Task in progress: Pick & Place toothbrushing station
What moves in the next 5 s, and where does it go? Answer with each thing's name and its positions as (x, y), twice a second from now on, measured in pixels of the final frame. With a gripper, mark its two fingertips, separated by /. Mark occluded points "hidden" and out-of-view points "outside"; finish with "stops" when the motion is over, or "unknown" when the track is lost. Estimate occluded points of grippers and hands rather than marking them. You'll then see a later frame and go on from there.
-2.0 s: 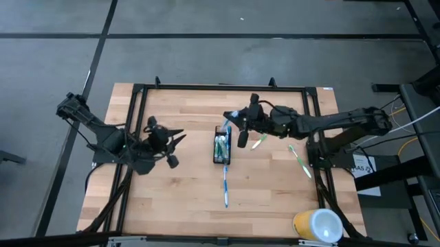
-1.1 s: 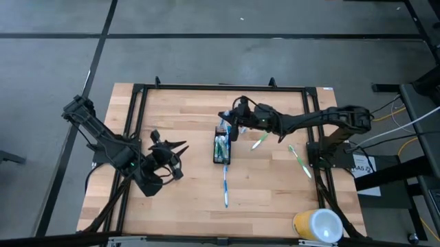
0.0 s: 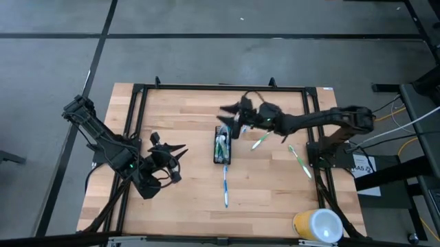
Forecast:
blue toothbrush: (250, 120) (250, 120) (250, 120) (250, 120) (250, 120) (251, 121) (254, 122) (257, 123) (265, 140) (273, 157) (276, 163)
robot's left gripper: (186, 145)/(188, 148) (186, 144)/(188, 147) (192, 141)/(194, 144) (194, 145)/(196, 148) (193, 148)/(195, 152) stops
robot's right gripper: (217, 115)/(220, 107) (251, 106)/(258, 105) (246, 135)/(249, 133) (248, 135)/(247, 130) (246, 133)/(244, 128) (245, 134)/(243, 129) (245, 131)/(245, 131) (243, 127)/(243, 127) (233, 118)/(233, 118) (248, 146)/(248, 146) (259, 164)/(258, 160)

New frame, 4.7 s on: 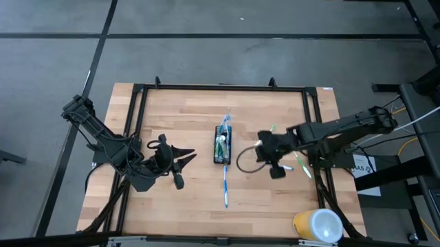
blue toothbrush: (276, 163) (276, 164) (276, 164) (275, 163) (271, 160) (248, 145) (224, 121) (215, 127) (219, 127) stops
robot's left gripper: (195, 150)/(196, 154) (195, 152)/(196, 156) (193, 157)/(194, 160) (192, 160)/(193, 164) (192, 160)/(193, 164) (192, 159)/(194, 163) (193, 158)/(194, 161) (192, 159)/(193, 163) stops
robot's right gripper: (258, 163)/(258, 162) (259, 163)/(259, 158) (260, 165)/(260, 159) (257, 164)/(258, 158) (256, 165)/(256, 164) (233, 136)/(233, 135) (219, 112)/(219, 111) (206, 117)/(206, 117) (212, 117)/(213, 117) (214, 115)/(214, 114) (211, 118)/(212, 118)

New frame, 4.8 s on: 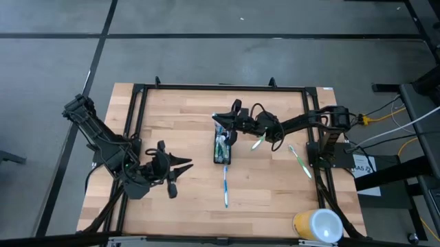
robot's left gripper: (192, 160)/(193, 164) (192, 162)/(192, 166) (191, 164)/(192, 168) (190, 160)/(191, 164) (192, 156)/(193, 160) (189, 160)/(190, 164) (189, 159)/(190, 163) (188, 153)/(189, 157) (187, 148)/(189, 152) (186, 146)/(188, 150) (184, 143)/(186, 147)
robot's right gripper: (213, 116)/(213, 115) (212, 116)/(213, 114) (213, 114)/(215, 108) (251, 121)/(253, 119) (273, 126)/(276, 126) (274, 125)/(277, 126) (271, 128)/(274, 129) (272, 127)/(273, 127) (274, 122)/(277, 123) (268, 122)/(275, 124) (270, 123)/(271, 123)

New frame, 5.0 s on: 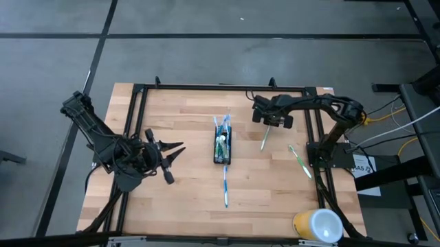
green toothbrush: (267, 135) (254, 119) (241, 117) (234, 127) (228, 137) (221, 148) stops
robot's left gripper: (184, 143)/(186, 147) (165, 134)/(166, 136) (172, 147)/(172, 148) (181, 148)/(181, 149) (186, 151)/(186, 152) (185, 152)/(185, 153) (184, 155)/(184, 156) (185, 155)/(185, 156) (181, 141)/(181, 142) stops
robot's right gripper: (270, 123)/(271, 123) (258, 104)/(258, 104) (245, 105)/(245, 105) (234, 121)/(235, 121) (216, 141)/(217, 140) (213, 143)/(213, 143) (224, 142)/(230, 134) (251, 138)/(258, 133) (228, 172)/(228, 166) (266, 156)/(269, 151) (290, 153)/(292, 149)

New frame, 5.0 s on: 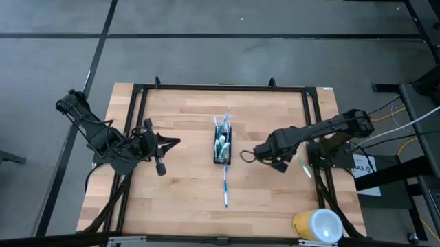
green toothbrush: (300, 161) (300, 161) (299, 162) (299, 162) (286, 153) (264, 138) (242, 123) (238, 121) (236, 120) (235, 125) (240, 123)
robot's left gripper: (181, 139)/(181, 140) (181, 141)/(181, 141) (184, 136)/(184, 136) (184, 129)/(184, 130) stops
robot's right gripper: (290, 153)/(292, 149) (293, 153)/(296, 149) (295, 157)/(299, 152) (293, 156)/(294, 154) (257, 136)/(257, 136) (248, 126)/(248, 126) (252, 128)/(256, 124) (252, 126)/(255, 123) (249, 127)/(251, 124) (247, 130)/(249, 127) (248, 128)/(249, 128)

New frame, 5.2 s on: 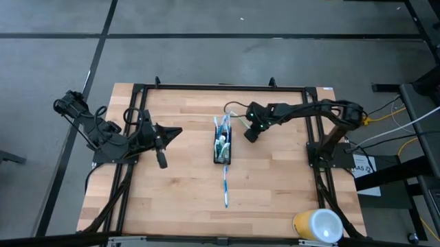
green toothbrush: (243, 122) (253, 128) (254, 126) (256, 122) (259, 119) (259, 118) (259, 118) (258, 118) (258, 118) (251, 123) (245, 117)
robot's right gripper: (252, 130)/(253, 130) (267, 139)/(267, 139) (262, 137)/(264, 134) (259, 135)/(261, 133) (257, 126)/(258, 124) (260, 118)/(262, 112) (259, 120)/(260, 115) (248, 118)/(250, 112) (246, 120)/(246, 117) (240, 118)/(240, 118) (239, 110)/(239, 110)

